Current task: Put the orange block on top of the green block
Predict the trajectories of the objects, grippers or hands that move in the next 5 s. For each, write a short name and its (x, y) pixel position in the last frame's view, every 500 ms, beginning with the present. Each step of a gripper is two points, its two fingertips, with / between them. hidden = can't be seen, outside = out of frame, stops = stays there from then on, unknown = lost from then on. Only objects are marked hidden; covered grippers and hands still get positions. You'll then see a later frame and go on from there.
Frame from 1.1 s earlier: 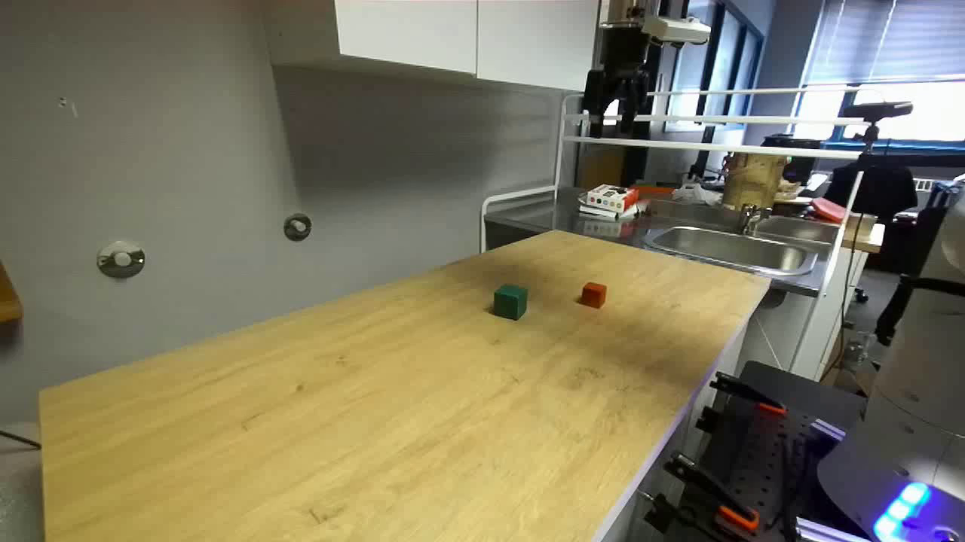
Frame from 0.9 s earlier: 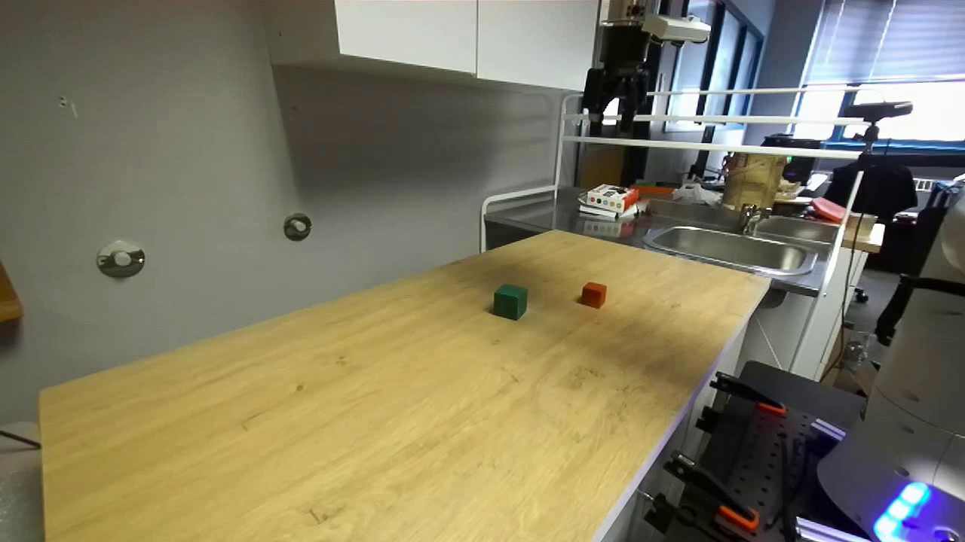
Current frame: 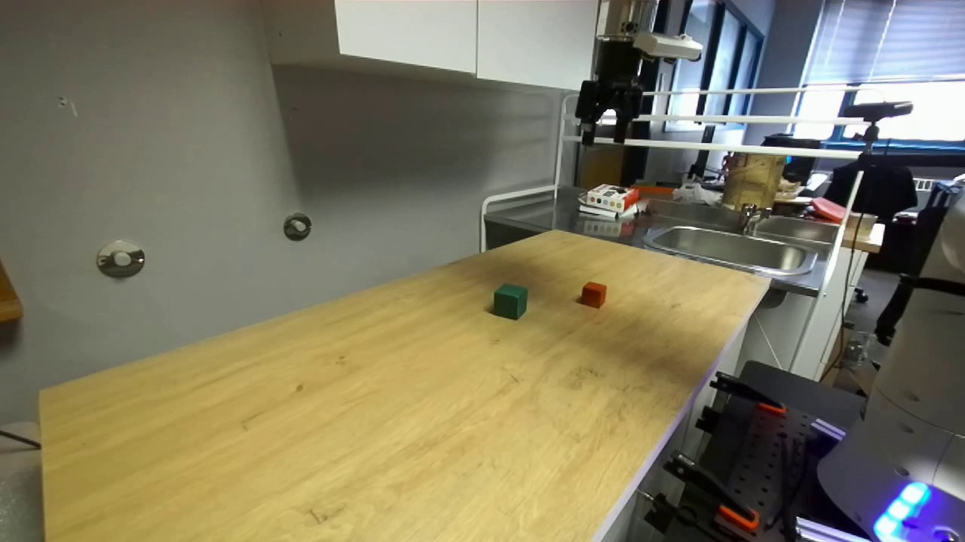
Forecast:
orange block: (594, 295) (594, 295) (594, 295) (594, 295) (594, 295) (594, 295) (592, 294) (584, 288) (564, 273) (543, 267) (536, 272)
gripper: (620, 143)/(590, 145) (615, 181)/(583, 180) (626, 225)/(594, 225) (627, 259)/(594, 261) (624, 284)/(590, 286) (609, 286)/(575, 287) (608, 295)/(579, 297) (598, 292)/(583, 293) (574, 271)/(560, 271) (550, 267)/(535, 268) (534, 273)/(521, 274)

